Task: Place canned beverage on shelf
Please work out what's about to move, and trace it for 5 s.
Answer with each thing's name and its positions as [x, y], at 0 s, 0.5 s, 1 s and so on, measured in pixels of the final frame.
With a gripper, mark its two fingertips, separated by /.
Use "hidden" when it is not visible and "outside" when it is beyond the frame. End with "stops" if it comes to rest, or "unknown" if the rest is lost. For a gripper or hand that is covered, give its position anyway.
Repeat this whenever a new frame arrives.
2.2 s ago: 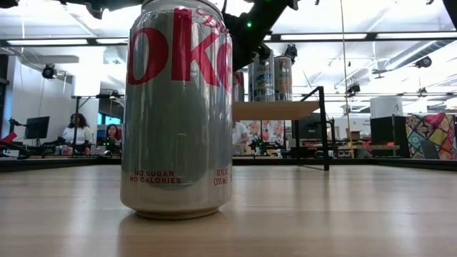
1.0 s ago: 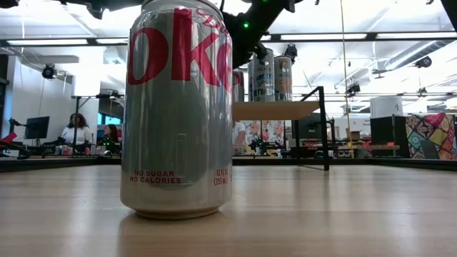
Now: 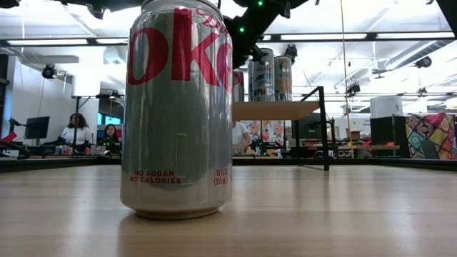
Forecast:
robot's right gripper: [215, 75]/[215, 75] [214, 74]/[214, 74] [213, 73]/[213, 73] [213, 73]/[213, 73] [213, 73]/[213, 73] [213, 73]/[213, 73] [216, 66]/[216, 66] [206, 64]/[206, 64] [203, 64]/[203, 64] [206, 66]/[206, 66] [207, 66]/[207, 66]

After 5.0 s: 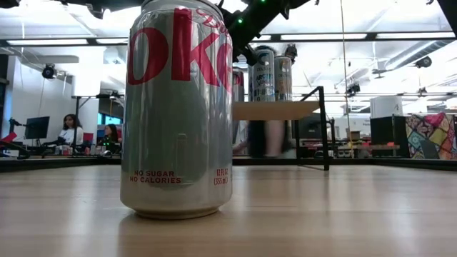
robot's left gripper: [146, 0]/[146, 0] outside outside outside outside outside outside outside stops
robot's right gripper: [207, 66]/[207, 66] [211, 29]/[211, 29] outside outside outside [282, 2]/[282, 2] [266, 33]/[266, 33] [261, 46]/[261, 46] [264, 39]/[264, 39] [265, 46]/[265, 46] [263, 44]/[263, 44]

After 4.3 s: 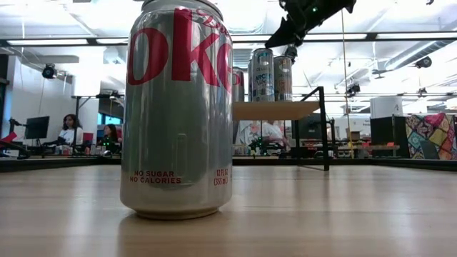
robot's right gripper: [265, 45]/[265, 45] [263, 44]/[263, 44] [263, 43]/[263, 43] [258, 36]/[258, 36] [258, 36]/[258, 36] [265, 40]/[265, 40] [258, 46]/[258, 46] [260, 49]/[260, 49] [260, 49]/[260, 49] [261, 47]/[261, 47] [260, 42]/[260, 42]

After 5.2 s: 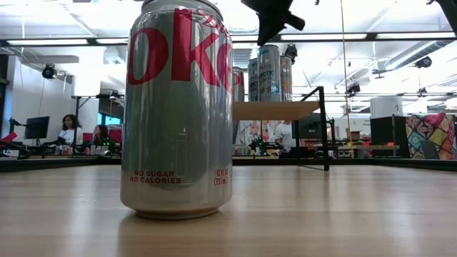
robot's right gripper: [260, 45]/[260, 45] [257, 52]/[257, 52] [254, 49]/[254, 49] [262, 41]/[263, 41] [262, 51]/[262, 51] [259, 53]/[259, 53] [263, 47]/[263, 47] [281, 47]/[281, 47] [279, 46]/[279, 46] [280, 51]/[280, 51] [277, 50]/[277, 50]

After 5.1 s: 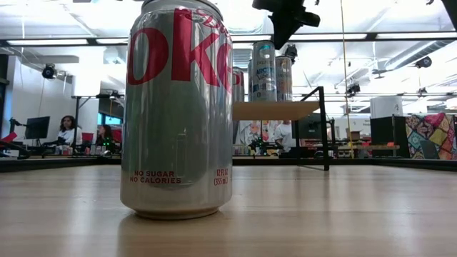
robot's right gripper: [276, 50]/[276, 50] [269, 42]/[269, 42] [251, 45]/[251, 45] [253, 45]/[253, 45] [251, 41]/[251, 41] [263, 37]/[263, 37] [265, 44]/[265, 44] [265, 43]/[265, 43] [263, 38]/[263, 38] [257, 46]/[257, 46] [256, 52]/[256, 52]

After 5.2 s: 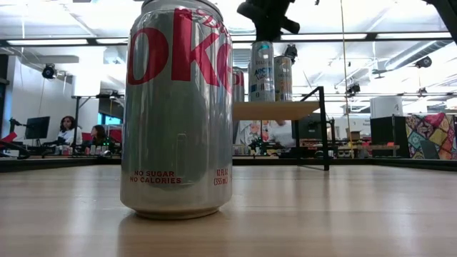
robot's right gripper: [257, 53]/[257, 53] [256, 52]/[256, 52] [258, 52]/[258, 52] [260, 48]/[260, 48] [258, 34]/[258, 34] [274, 50]/[274, 50] [273, 63]/[273, 63] [276, 65]/[276, 65] [275, 65]/[275, 65] [275, 64]/[275, 64] [274, 61]/[274, 61]

